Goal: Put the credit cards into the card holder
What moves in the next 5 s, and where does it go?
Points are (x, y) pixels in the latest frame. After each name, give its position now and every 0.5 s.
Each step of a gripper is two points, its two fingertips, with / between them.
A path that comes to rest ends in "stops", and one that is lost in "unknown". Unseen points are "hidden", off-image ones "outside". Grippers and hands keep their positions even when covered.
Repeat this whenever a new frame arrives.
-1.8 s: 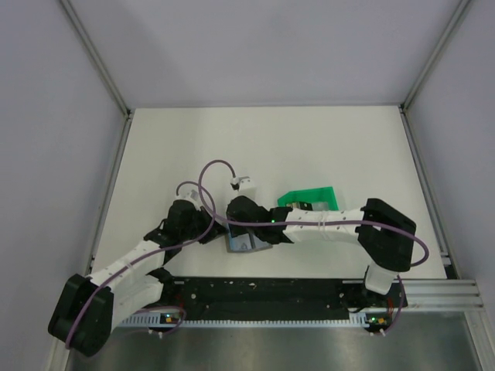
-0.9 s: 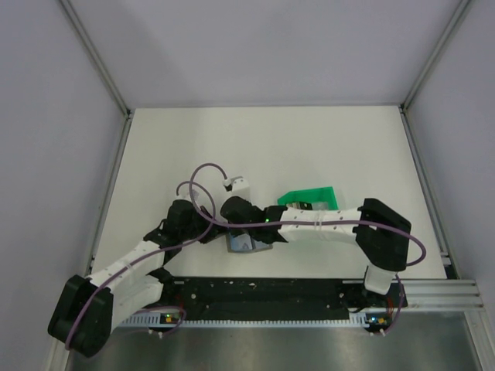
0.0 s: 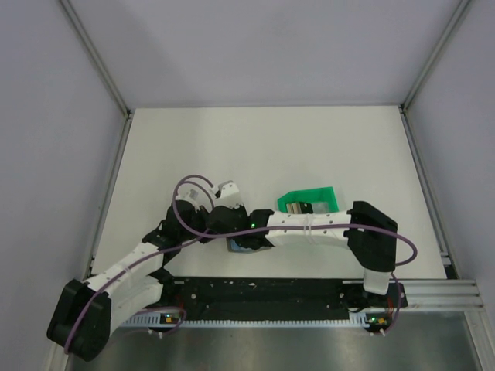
black credit card: hidden hidden hidden (250, 228) (247, 230) (247, 231) (252, 234) (255, 239) (253, 238) stops
robot's right gripper: (233, 223)/(233, 223) (240, 223)/(240, 223) (258, 222)/(258, 222) (252, 226)/(252, 226) (247, 228)/(247, 228) (245, 229)/(245, 229) (253, 232)/(253, 232) (253, 236)/(253, 236) (252, 236)/(252, 236) stops

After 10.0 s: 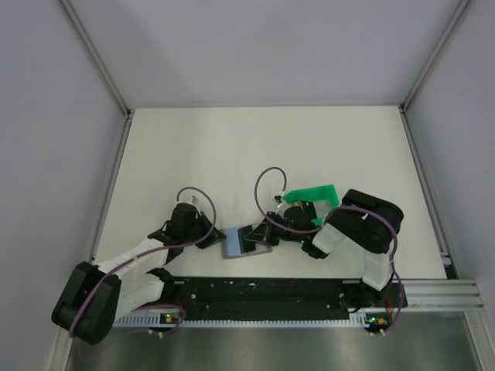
black credit card: (247, 239) (246, 239) (245, 240) (242, 240) (239, 241) stops
robot's right gripper: (245, 237)/(245, 237) (242, 238)/(243, 238) (247, 232)/(254, 232) (243, 238)/(249, 237) (240, 240)/(246, 240) (238, 242)/(244, 241) (239, 242)/(243, 241) (239, 238)/(244, 238) (252, 217)/(259, 216) (239, 240)/(247, 239) (234, 245)/(241, 244)

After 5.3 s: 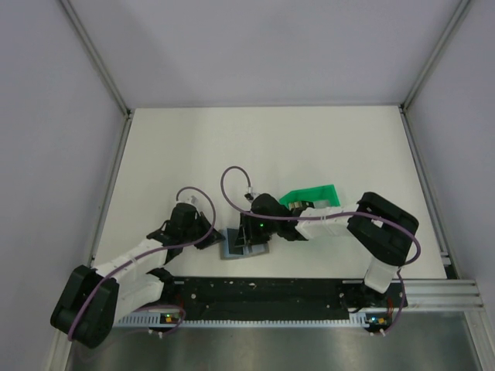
robot's left gripper: (223, 238)/(223, 238) (223, 238)/(223, 238) (223, 239)/(223, 238) (223, 239)/(223, 239) (223, 239)/(223, 239) (223, 239)/(223, 239) (229, 228)/(229, 228) (236, 230)/(238, 229) (247, 231)/(250, 229) (253, 233)/(258, 230) (249, 232)/(255, 229)
robot's right gripper: (234, 245)/(241, 244) (244, 224)/(252, 223) (260, 226)/(269, 224) (263, 229)/(270, 227) (266, 231)/(271, 230) (270, 231)/(270, 231) (267, 230)/(267, 230) (263, 233)/(263, 233) (263, 233)/(263, 233) (266, 230)/(266, 230) (262, 237)/(262, 237)

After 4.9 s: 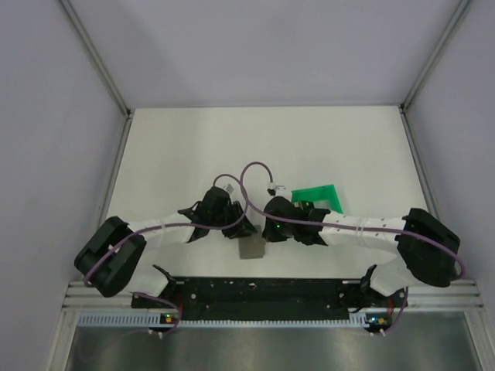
robot's left gripper: (251, 233)/(256, 230) (245, 229)/(249, 227) (245, 238)/(245, 238) (243, 240)/(243, 240) (243, 240)/(243, 240) (242, 238)/(242, 238) (238, 233)/(240, 233) (237, 241)/(237, 241) stops
robot's right gripper: (263, 235)/(263, 235) (258, 238)/(258, 238) (257, 237)/(257, 237) (256, 235)/(256, 235) (249, 239)/(251, 239) (251, 223)/(256, 223) (271, 228)/(272, 228) (266, 232)/(267, 232) (263, 235)/(263, 235) (260, 239)/(260, 239) (258, 240)/(258, 240)

